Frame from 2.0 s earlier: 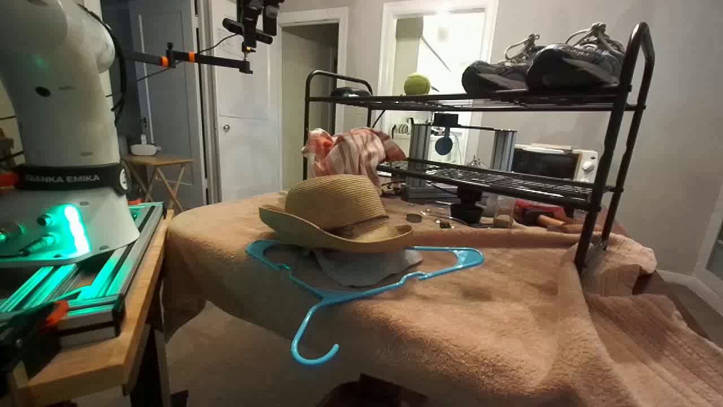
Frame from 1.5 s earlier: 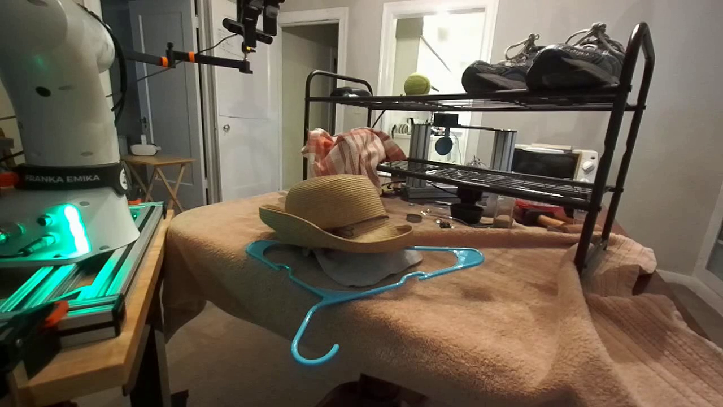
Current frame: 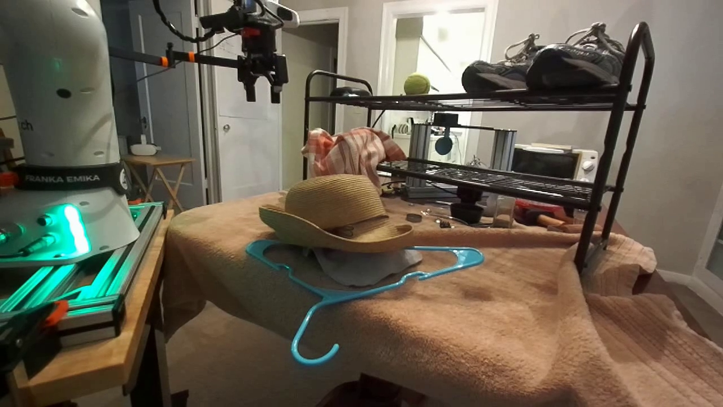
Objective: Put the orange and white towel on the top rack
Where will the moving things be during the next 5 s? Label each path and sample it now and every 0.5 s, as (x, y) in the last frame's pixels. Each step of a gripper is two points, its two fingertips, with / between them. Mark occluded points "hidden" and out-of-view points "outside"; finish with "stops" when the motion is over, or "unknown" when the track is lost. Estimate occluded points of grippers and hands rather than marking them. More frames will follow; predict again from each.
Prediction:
orange and white striped towel: (351, 155) (351, 155) (351, 155) (351, 155) (351, 155) (351, 155) (351, 155) (351, 155) (351, 154) (346, 147) (335, 127)
gripper: (276, 104)/(253, 102) (276, 104)/(253, 102) (296, 102)/(273, 102) (315, 116)/(293, 117) (320, 134)/(299, 134) (314, 144)/(304, 144) (325, 137)/(304, 139) (324, 141)/(312, 142) (319, 141)/(318, 141) (324, 108)/(323, 107) (320, 61)/(319, 61)

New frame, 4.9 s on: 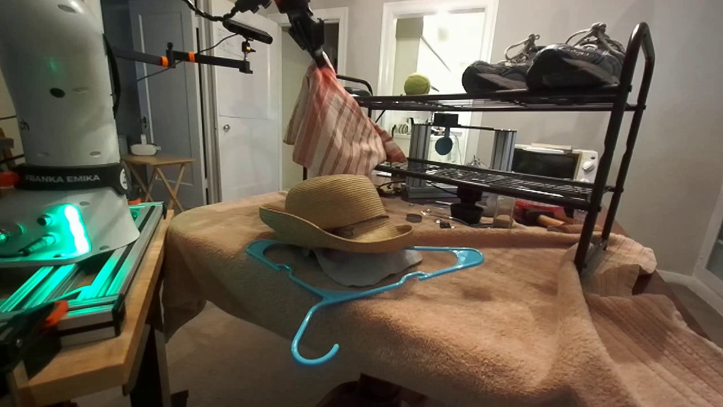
orange and white striped towel: (337, 130) (331, 113) (338, 101) (347, 91) (355, 87) (357, 89) (360, 87) (368, 84) (374, 87) (378, 93) (381, 99)
gripper: (322, 67)/(321, 67) (312, 34)/(310, 34) (347, 23)/(346, 24) (384, 8)/(383, 9) (401, 8)/(400, 9) (401, 12)/(400, 13) (413, 14)/(412, 15) (436, 27)/(435, 28) (445, 38)/(444, 39) (447, 52)/(446, 53) (453, 44)/(443, 51)

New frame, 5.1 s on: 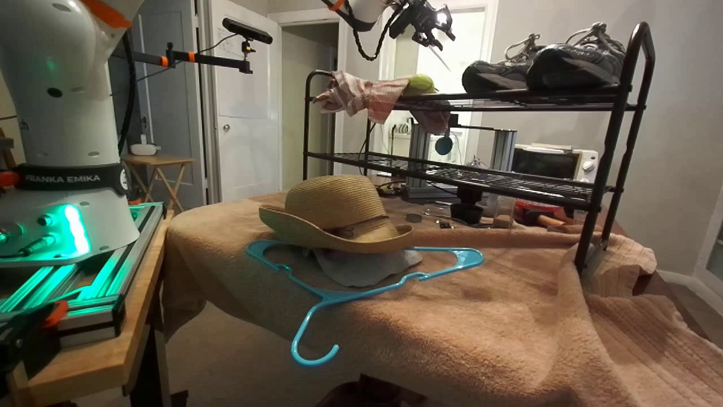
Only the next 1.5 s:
gripper: (454, 38)/(443, 48) outside/(450, 19) outside/(448, 7) outside/(414, 2)

